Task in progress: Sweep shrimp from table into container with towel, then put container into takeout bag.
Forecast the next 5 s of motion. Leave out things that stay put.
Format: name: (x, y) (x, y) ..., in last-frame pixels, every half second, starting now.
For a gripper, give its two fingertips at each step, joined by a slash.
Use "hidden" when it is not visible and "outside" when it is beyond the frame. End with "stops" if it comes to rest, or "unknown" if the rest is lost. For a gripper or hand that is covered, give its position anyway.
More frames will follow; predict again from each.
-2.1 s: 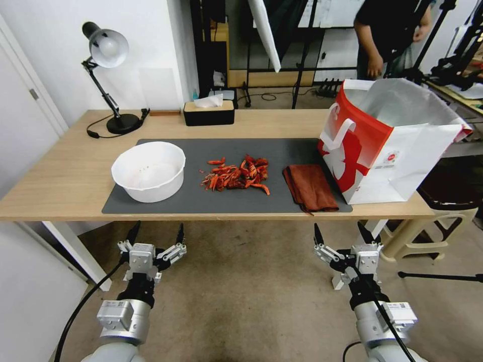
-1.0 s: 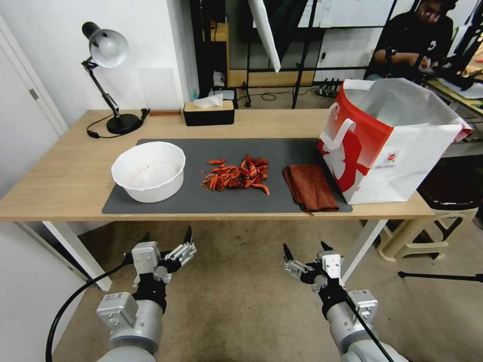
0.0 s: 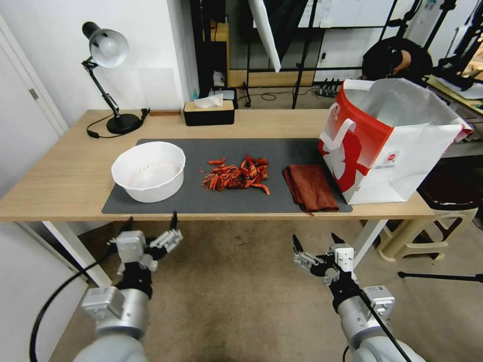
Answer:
white plastic bowl: (149, 171) (149, 171) (149, 171) (149, 171) (149, 171) (149, 171) (149, 171) (148, 170) (146, 169) (157, 176) (176, 230)
robot's left gripper: (132, 219)/(174, 214) (134, 188)/(172, 191) (126, 152)/(160, 168) (140, 144)/(156, 177) (140, 169)/(142, 203) (136, 170)/(131, 203) (143, 169)/(133, 201) (143, 186)/(137, 200) (142, 198)/(142, 199) (151, 214)/(151, 214) (171, 267)/(171, 267)

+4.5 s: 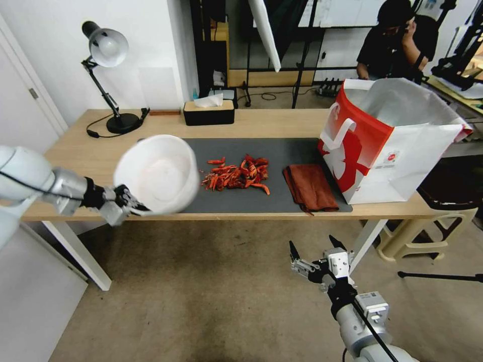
white plastic bowl: (157, 176) (176, 230) (195, 285) (200, 276) (211, 265) (217, 258) (225, 251) (227, 247) (225, 248) (224, 250) (223, 253)
robot's left gripper: (151, 214)/(151, 214) (171, 267)/(171, 267) (166, 310)/(166, 310) (175, 295)/(175, 295) (189, 293)/(189, 293) (195, 282)/(195, 282) (197, 275)/(197, 275) (202, 265)/(202, 265) (202, 268)/(202, 269) (201, 272)/(201, 272) (200, 273)/(200, 273)
robot's right gripper: (330, 236)/(291, 242) (335, 236)/(296, 241) (339, 235)/(299, 240) (350, 231)/(307, 236) (357, 233)/(314, 237) (360, 229)/(317, 232) (349, 198)/(310, 200) (348, 194)/(313, 197) (339, 184)/(307, 188) (330, 177)/(300, 178) (330, 182)/(301, 182)

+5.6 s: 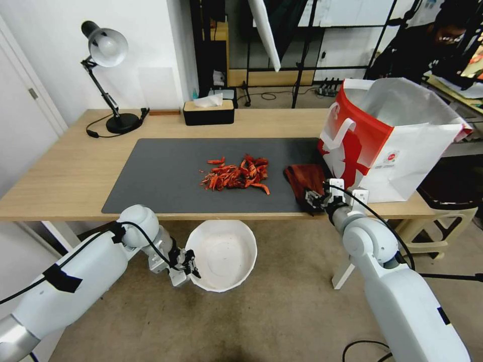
white plastic bowl: (221, 255) (220, 255) (220, 251) (215, 250) (208, 252) (209, 253) (212, 252) (216, 251) (218, 249) (220, 245) (221, 243)
brown towel: (309, 187) (310, 186) (303, 160) (282, 148) (263, 151) (261, 157) (259, 164) (256, 170) (254, 176) (252, 180) (246, 183)
pile of red shrimp: (238, 175) (238, 175) (238, 175) (238, 175) (237, 175) (236, 176) (234, 178) (232, 182) (229, 185) (227, 187) (223, 189)
robot's left gripper: (198, 276)/(198, 276) (198, 277)/(198, 277) (198, 273)/(198, 273) (197, 271)/(197, 271) (188, 278)/(188, 278) (190, 278)/(190, 278) (194, 276)/(194, 277) (196, 275)/(196, 275) (198, 272)/(198, 272) (198, 266)/(198, 266) (199, 263)/(199, 263)
robot's right gripper: (322, 190)/(308, 189) (318, 192)/(316, 192) (314, 164)/(312, 164) (291, 148)/(289, 148) (266, 153)/(264, 154) (269, 160)/(267, 160) (268, 166)/(266, 167) (264, 177)/(262, 177) (261, 181)/(259, 182) (259, 183)/(258, 184) (252, 188)/(251, 189)

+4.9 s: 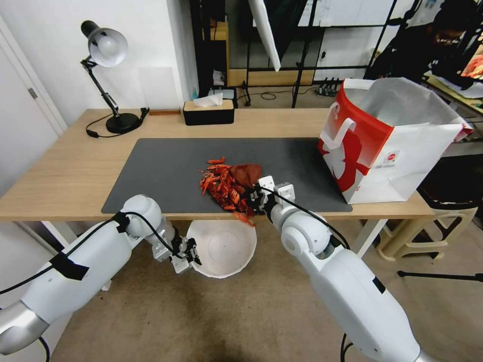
white plastic bowl: (221, 244) (219, 241) (218, 239) (217, 238) (216, 237) (215, 236) (212, 237) (210, 238) (207, 240) (205, 240) (203, 242)
brown towel: (248, 182) (240, 184) (239, 188) (240, 194) (240, 200) (241, 206) (244, 192) (248, 174) (253, 155) (251, 146) (244, 146)
pile of red shrimp: (224, 189) (218, 192) (214, 196) (212, 202) (210, 209) (210, 215) (209, 217) (208, 218) (206, 219) stops
robot's left gripper: (199, 264)/(199, 264) (199, 261)/(199, 261) (196, 260)/(196, 260) (196, 259)/(196, 259) (195, 259)/(195, 259) (195, 259)/(195, 259) (194, 257)/(194, 257) (192, 260)/(192, 260) (186, 261)/(186, 261) (182, 260)/(182, 260) (178, 259)/(178, 259)
robot's right gripper: (255, 186)/(254, 187) (244, 190)/(242, 190) (243, 196)/(242, 197) (248, 203)/(246, 204) (247, 209)/(245, 210) (247, 212)/(246, 213) (247, 219)/(245, 220) (252, 209)/(250, 210) (261, 164)/(259, 164) (261, 147)/(259, 147) (253, 148)/(252, 149)

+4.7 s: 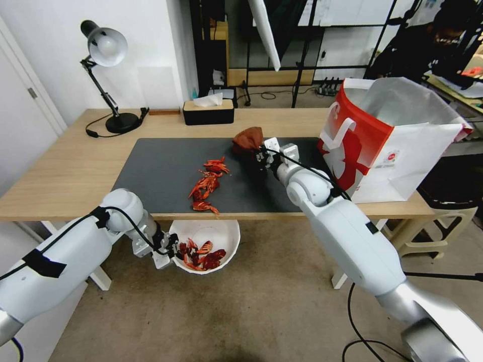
white plastic bowl: (205, 240) (201, 243) (197, 244) (196, 242) (195, 241) stops
brown towel: (250, 145) (240, 147) (233, 155) (227, 164) (223, 172) (220, 180) (217, 186) (215, 193) (214, 203) (213, 211) (214, 210)
pile of red shrimp: (205, 219) (203, 221) (200, 223) (199, 224) (198, 227) (197, 231) (196, 235) (195, 239) (194, 243) stops
robot's right gripper: (257, 148)/(255, 149) (249, 148)/(248, 149) (242, 154)/(240, 154) (236, 170)/(234, 171) (231, 178)/(230, 179) (229, 187)/(227, 188) (227, 192)/(226, 193) (224, 200)/(223, 201) (223, 209)/(221, 210) (225, 218)/(223, 220) (227, 219)/(225, 220)

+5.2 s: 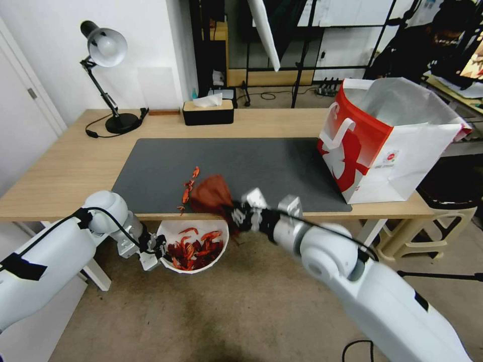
white plastic bowl: (192, 238) (188, 241) (186, 241) (185, 240) (184, 239) (183, 238) (185, 237) (185, 237) (183, 240) (183, 248) (185, 251)
brown towel: (214, 199) (218, 149) (214, 141) (208, 154) (202, 167) (193, 182) (189, 196) (188, 209) (193, 194) (260, 151) (283, 164)
pile of red shrimp: (192, 246) (188, 249) (187, 248) (186, 248) (184, 247) (183, 248) (185, 248) (186, 249) (184, 254) (183, 262) (186, 265)
robot's left gripper: (170, 260)/(170, 261) (165, 263)/(165, 263) (164, 263)/(164, 263) (163, 262)/(163, 262) (161, 261)/(161, 261) (160, 260)/(160, 261) (163, 259)/(163, 259) (163, 259)/(163, 259) (161, 263)/(161, 263) (159, 270)/(159, 270) (161, 273)/(161, 273)
robot's right gripper: (227, 202)/(225, 203) (228, 152)/(226, 153) (222, 143)/(220, 144) (219, 162)/(218, 163) (211, 174)/(210, 175) (205, 191)/(203, 192) (203, 203)/(202, 205) (201, 214)/(199, 216) (205, 202)/(203, 204) (262, 156)/(260, 156) (290, 169)/(287, 169)

